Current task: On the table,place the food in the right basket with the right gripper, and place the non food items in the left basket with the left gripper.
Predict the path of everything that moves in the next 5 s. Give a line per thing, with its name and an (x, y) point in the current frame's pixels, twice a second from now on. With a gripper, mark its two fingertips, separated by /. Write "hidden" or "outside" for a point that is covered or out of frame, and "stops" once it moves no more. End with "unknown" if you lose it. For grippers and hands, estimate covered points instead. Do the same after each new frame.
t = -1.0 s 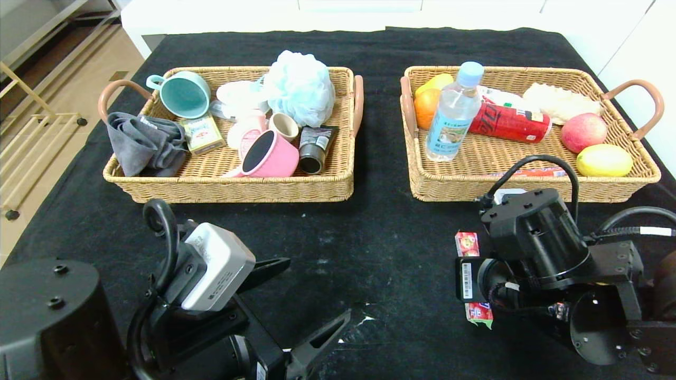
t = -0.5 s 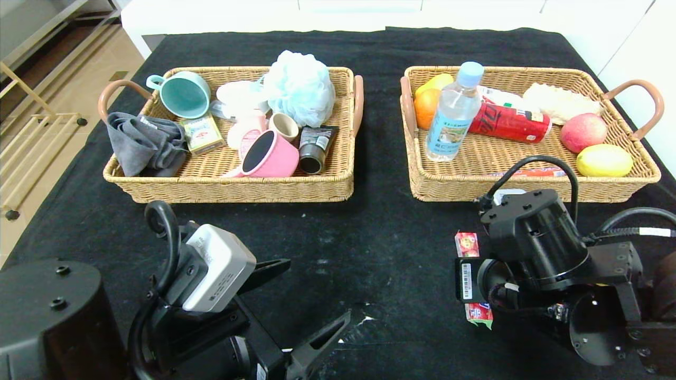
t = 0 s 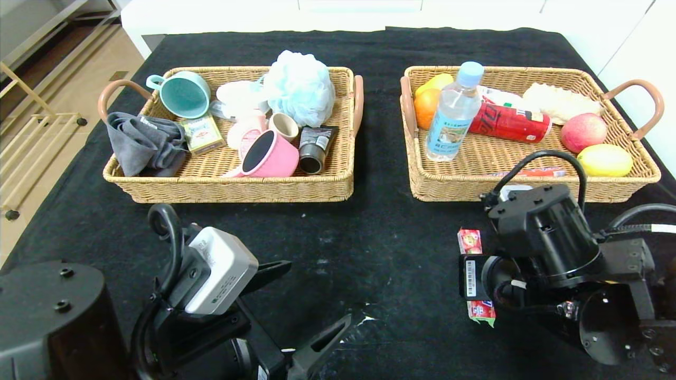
red Hi-Chew candy pack: (476, 277) (491, 269) (514, 241) (538, 179) (538, 158) (538, 138) (538, 122) (514, 139) stops
robot's left gripper: (295, 270)/(353, 326) (297, 273)/(354, 328) (296, 270)/(353, 324) (290, 261)/(348, 311) (287, 256)/(346, 305) (287, 255)/(346, 304) (287, 254)/(346, 303) (286, 253)/(346, 302) (284, 253)/(344, 301) (273, 241)/(332, 285) (207, 224)/(274, 261)
robot's right gripper: (465, 267)/(476, 266) (478, 259)/(490, 259) (499, 235)/(511, 235) (525, 171)/(538, 171) (536, 123)/(548, 125) (538, 115)/(549, 117) (531, 116)/(541, 118) (519, 116)/(553, 121) (517, 114)/(567, 121) (526, 134)/(587, 136) (582, 185)/(643, 177)

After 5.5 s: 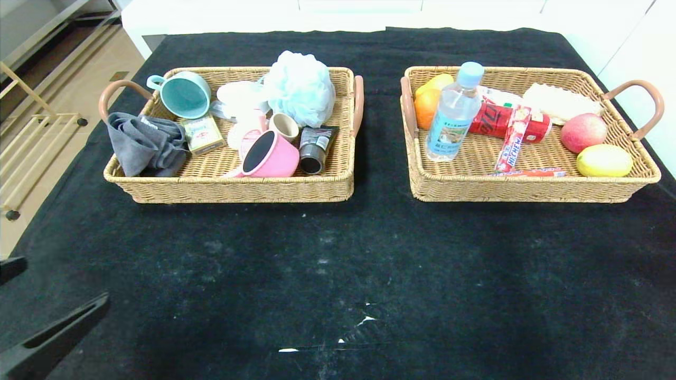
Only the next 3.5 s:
robot's left gripper: (47, 259)/(127, 296) outside outside outside outside outside outside outside

